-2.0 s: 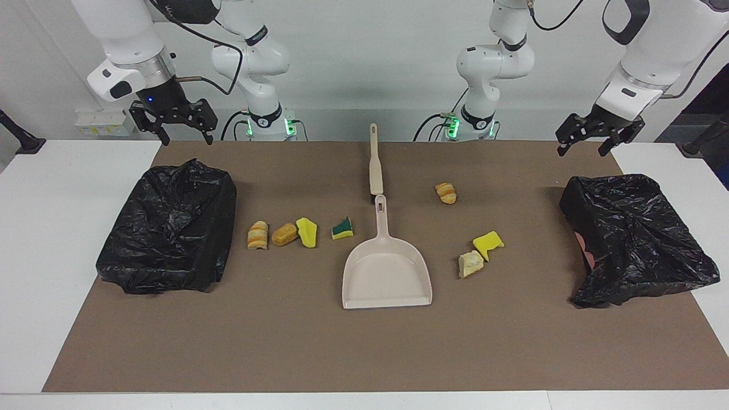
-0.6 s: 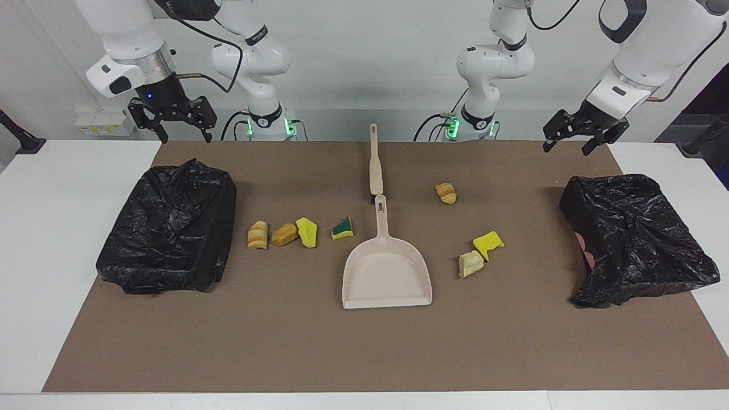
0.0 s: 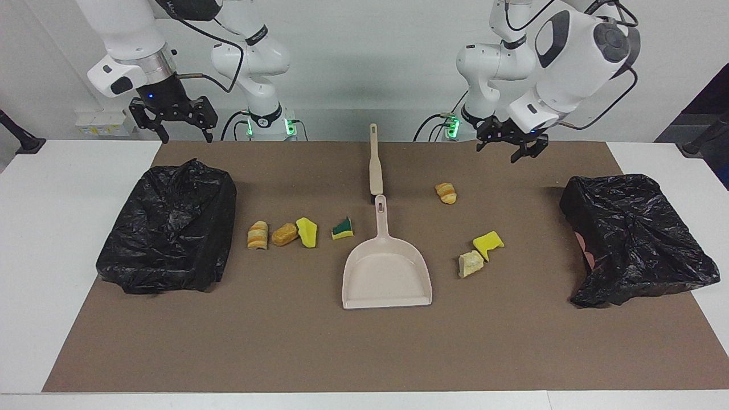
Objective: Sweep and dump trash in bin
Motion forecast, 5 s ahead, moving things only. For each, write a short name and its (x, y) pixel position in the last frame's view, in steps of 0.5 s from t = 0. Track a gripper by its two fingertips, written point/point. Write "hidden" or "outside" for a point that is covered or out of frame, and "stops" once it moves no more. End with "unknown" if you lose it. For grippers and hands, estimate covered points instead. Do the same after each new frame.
beige hand brush: (375, 165) (375, 165) (375, 165) (375, 165) (375, 165) (380, 166) (422, 175) (445, 171) (452, 181) (464, 203) (476, 215)
small croissant: (445, 192) (445, 192) (445, 192) (445, 192) (445, 192) (445, 192) (445, 192) (445, 192) (450, 198) (457, 221) (461, 235)
yellow sponge piece: (489, 244) (489, 244) (489, 244) (489, 244) (489, 244) (489, 244) (489, 244) (489, 244) (489, 244) (489, 255) (492, 265)
robot's left gripper: (481, 149)/(512, 160) (432, 146)/(462, 157) (380, 148)/(408, 154) (360, 147)/(386, 150) (362, 146)/(386, 148) (373, 149)/(379, 149) (405, 152)/(413, 149) (423, 159)/(428, 153) (421, 169)/(425, 164) (443, 188)/(448, 184) (452, 197)/(458, 194)
robot's right gripper: (168, 141)/(208, 141) (168, 141)/(209, 141) (172, 143)/(212, 142) (172, 142)/(212, 141) (173, 142)/(213, 141) (174, 141)/(214, 140) (181, 141)/(221, 141) (262, 170)/(299, 169) (324, 206)/(357, 207) (350, 215)/(381, 216) (365, 215)/(395, 213)

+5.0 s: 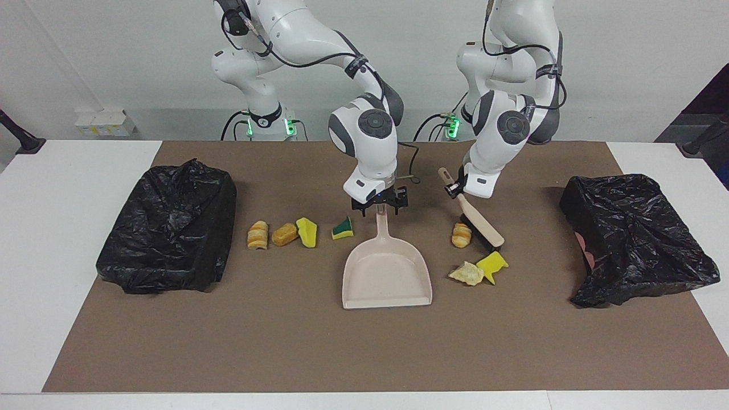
beige hand brush: (476, 215) (508, 213) (521, 226) (509, 237) (497, 239) (462, 228) (430, 210) (453, 216) (472, 239) (449, 245) (416, 221)
beige dustpan: (386, 266) (387, 268) (404, 264) (408, 247) (404, 235) stops
small croissant: (461, 235) (461, 235) (461, 235) (461, 235) (461, 235) (438, 227) (408, 219) (402, 218) stops
pale bread chunk: (467, 273) (468, 271) (469, 271) (468, 269) (463, 270) (452, 280) (449, 282) (449, 282) (449, 282) (426, 282) (388, 251)
yellow sponge piece: (492, 265) (494, 265) (494, 265) (493, 268) (484, 268) (452, 261) (439, 261) (437, 262) (437, 262) (426, 262) (386, 234)
robot's left gripper: (452, 197)/(458, 194) (483, 190)/(490, 188) (503, 202)/(511, 200) (497, 214)/(505, 213) (492, 213)/(500, 213) (461, 203)/(469, 204) (420, 181)/(428, 183) (446, 179)/(455, 180) (471, 216)/(480, 216) (448, 217)/(456, 219) (423, 192)/(430, 195)
robot's right gripper: (365, 215)/(395, 213) (374, 218)/(384, 217) (370, 218)/(379, 214) (349, 225)/(353, 217) (352, 215)/(355, 207) (353, 213)/(357, 205) stops

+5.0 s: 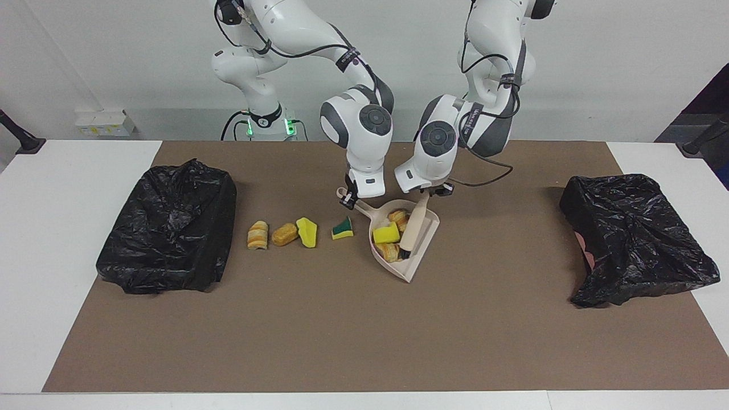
beige hand brush: (416, 221) (448, 221) (454, 215) (436, 194) (414, 175) (406, 172) stops
beige dustpan: (400, 235) (399, 235) (335, 221) (251, 203) (158, 190) (144, 192) (141, 190) (145, 179) (168, 170) (198, 168) (276, 200)
small croissant: (400, 220) (401, 221) (342, 207) (262, 186) (172, 175) (158, 180) (180, 185) (188, 183) hidden hidden (193, 181)
pale bread chunk: (387, 251) (390, 251) (321, 239) (236, 221) (153, 208) (148, 212) (170, 219) (180, 219) (188, 223) (195, 226) (195, 226)
yellow sponge piece: (386, 233) (385, 233) (320, 219) (234, 199) (144, 189) (138, 194) (159, 201) (172, 194) (187, 200) (199, 205) (199, 205)
robot's left gripper: (423, 192)/(430, 195) (451, 192)/(459, 194) (456, 189)/(464, 188) (425, 174)/(432, 173) (402, 155)/(409, 154) (396, 156)/(413, 154) (422, 183)/(448, 177) (472, 203)/(500, 195) (525, 185)/(559, 182) (545, 178)/(582, 178) (547, 176)/(584, 176)
robot's right gripper: (350, 209)/(355, 202) (349, 209)/(355, 202) (300, 194)/(307, 186) (195, 167)/(204, 159) (91, 159)/(101, 151) (72, 166)/(79, 157) (69, 169)/(74, 159) (75, 149)/(80, 138) (70, 120)/(77, 109) (135, 121)/(146, 114) (247, 142)/(259, 140)

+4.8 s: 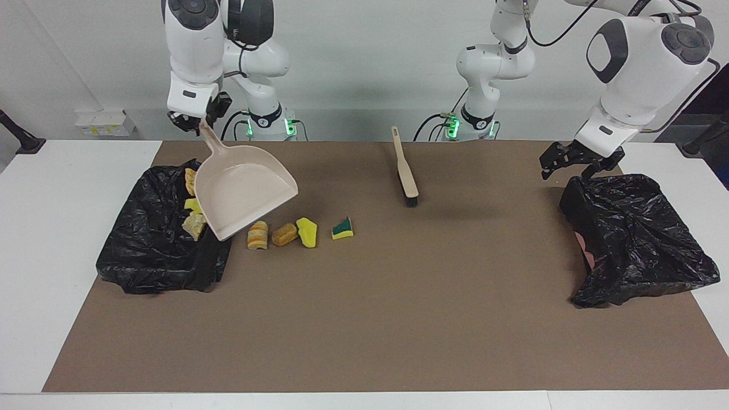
beige hand brush: (406, 172) (406, 172) (406, 172) (406, 172) (406, 172) (406, 172) (406, 172) (406, 172) (404, 172) (395, 169) (367, 162)
beige dustpan: (240, 186) (324, 220) (393, 254) (413, 273) (419, 284) stops
robot's left gripper: (546, 176)/(583, 177) (547, 176)/(584, 176) (547, 176)/(584, 176) (547, 176)/(584, 176) (547, 176)/(584, 176) (547, 176)/(584, 176) (542, 174)/(579, 175) (473, 181)/(512, 184) (406, 204)/(441, 207) (388, 220)/(419, 223) (396, 225)/(415, 225)
robot's right gripper: (197, 133)/(209, 129) (301, 162)/(312, 161) (375, 198)/(386, 197) (401, 224)/(412, 223) (400, 230)/(417, 228) (386, 202)/(418, 199) (394, 158)/(422, 152) (385, 150)/(409, 143) (393, 152)/(405, 148) (388, 155)/(395, 153) (356, 139)/(363, 137)

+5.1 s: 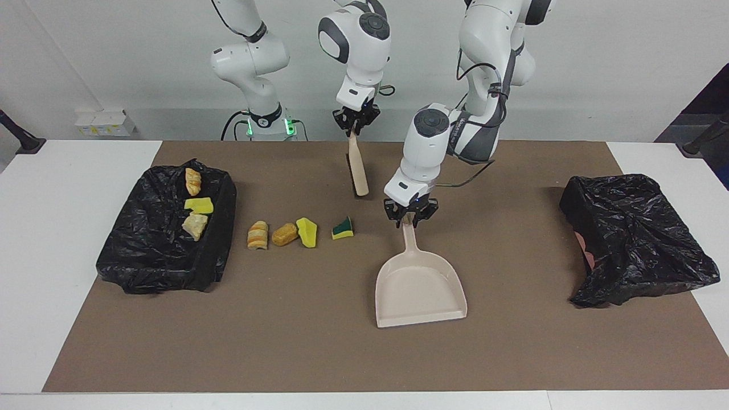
beige hand brush: (355, 159) (353, 165) (352, 162) (353, 166) (354, 169) (354, 170) (354, 170) (354, 170) (344, 173) (285, 193) (263, 209)
beige dustpan: (418, 284) (418, 284) (418, 284) (419, 284) (422, 283) (463, 268) (483, 252) (473, 244) (450, 237) (421, 229) (402, 222)
robot's left gripper: (397, 226)/(414, 226) (404, 231)/(419, 230) (403, 235)/(418, 234) (405, 235)/(415, 235) (416, 232)/(427, 233) (483, 214)/(494, 218) (518, 207)/(527, 215) (516, 207)/(524, 215) (493, 211)/(498, 220) (462, 209)/(465, 217) (436, 200)/(439, 208)
robot's right gripper: (349, 136)/(356, 134) (343, 140)/(350, 138) (339, 138)/(346, 136) (339, 148)/(346, 146) (339, 150)/(346, 148) (337, 153)/(356, 146) (333, 156)/(357, 146) (342, 154)/(351, 150) (333, 154)/(340, 151) (274, 173)/(283, 173) (241, 190)/(250, 191)

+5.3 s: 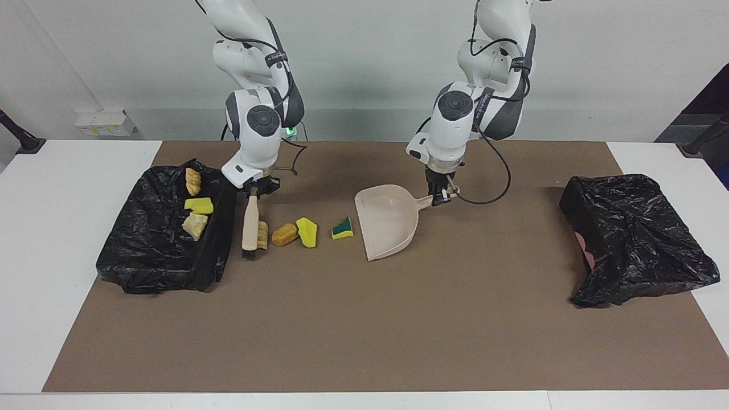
beige hand brush: (251, 219) (309, 214) (345, 209) (347, 194) (332, 169) (359, 165) (373, 171) stops
beige dustpan: (391, 219) (391, 219) (389, 219) (389, 222) (409, 230) (460, 231) (516, 221) (581, 206) (640, 201) (675, 210) (690, 215)
striped bread piece: (260, 236) (319, 230) (356, 230) (370, 233) (388, 243) (437, 244) (492, 233) (556, 216) (612, 213) (620, 224) (605, 226)
brown bread roll: (285, 233) (329, 218) (360, 210) (370, 210) (387, 214) (433, 213) (488, 201) (552, 186) (608, 184) (625, 203) (622, 218)
yellow sponge wedge: (306, 232) (339, 230) (373, 222) (382, 224) (402, 231) (452, 231) (509, 221) (574, 206) (630, 201) (652, 218) (656, 232)
green and yellow sponge piece: (343, 229) (360, 228) (392, 228) (400, 232) (421, 239) (473, 241) (529, 233) (594, 219) (655, 211) (687, 220) (697, 227)
robot's left gripper: (431, 197)/(435, 205) (431, 197)/(434, 205) (431, 197)/(434, 205) (428, 201)/(431, 209) (456, 212)/(460, 220) (512, 210)/(517, 219) (574, 205)/(580, 214) (636, 187)/(642, 196) (703, 178)/(710, 187) outside outside
robot's right gripper: (249, 197)/(258, 198) (303, 196)/(311, 195) (346, 189)/(354, 188) (347, 172)/(355, 170) (322, 141)/(331, 140) (356, 144)/(364, 143) (371, 152)/(378, 152) (367, 155)/(375, 155) (355, 167)/(383, 166) (317, 190)/(348, 193) (309, 190)/(341, 193)

